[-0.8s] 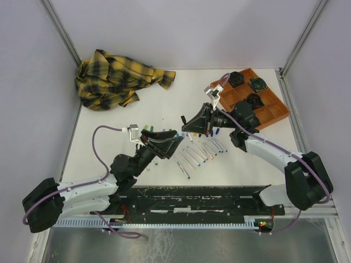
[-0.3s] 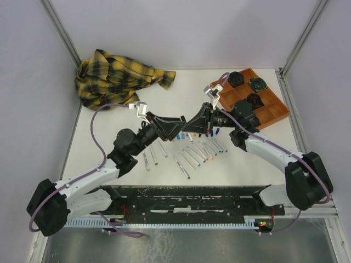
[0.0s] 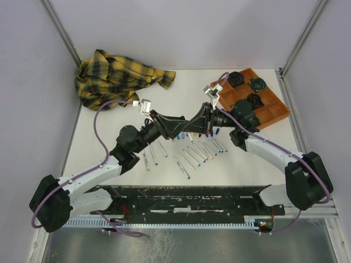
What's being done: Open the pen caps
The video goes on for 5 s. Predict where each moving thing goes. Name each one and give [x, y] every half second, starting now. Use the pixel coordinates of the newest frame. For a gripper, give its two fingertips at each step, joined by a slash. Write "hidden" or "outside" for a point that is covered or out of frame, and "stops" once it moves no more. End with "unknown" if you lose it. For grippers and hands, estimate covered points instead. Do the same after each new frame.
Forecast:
black pen cap: [183, 118] hidden hidden hidden hidden hidden hidden hidden hidden [227, 129] [227, 129]
white pen with black end: [188, 131] [188, 131] [187, 127] [186, 119] [183, 123] [209, 123] [230, 134] [235, 140] [235, 141] [235, 142] [233, 144]
robot's left gripper: [184, 119]/[189, 121] [187, 117]/[188, 118] [184, 112]/[185, 112] [185, 105]/[185, 105] [159, 54]/[159, 54] [179, 92]/[179, 92] [210, 118]/[210, 118] [224, 125]/[225, 125] [226, 129]/[226, 129] stops
robot's right gripper: [182, 128]/[182, 128] [182, 129]/[182, 129] [182, 128]/[182, 127] [182, 126]/[182, 126] [180, 131]/[180, 130] [206, 120]/[206, 120] [234, 137]/[235, 137] [235, 146]/[235, 145] stops

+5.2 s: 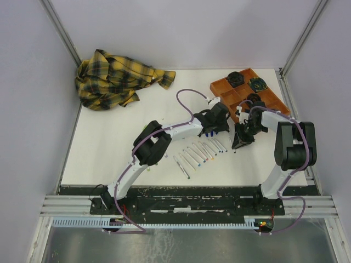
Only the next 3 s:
robot's left gripper: [225, 128]/[228, 128] [217, 121]/[221, 120] [173, 118]/[188, 123] [137, 96]/[153, 96] [123, 67]/[140, 70] [126, 75]/[143, 79] [128, 80]/[145, 83]
robot's right gripper: [233, 147]/[235, 148] [233, 146]/[236, 146] [241, 132]/[245, 130] [255, 90]/[275, 79] [266, 72]/[292, 62] [264, 74]/[290, 66] [263, 74]/[287, 67]

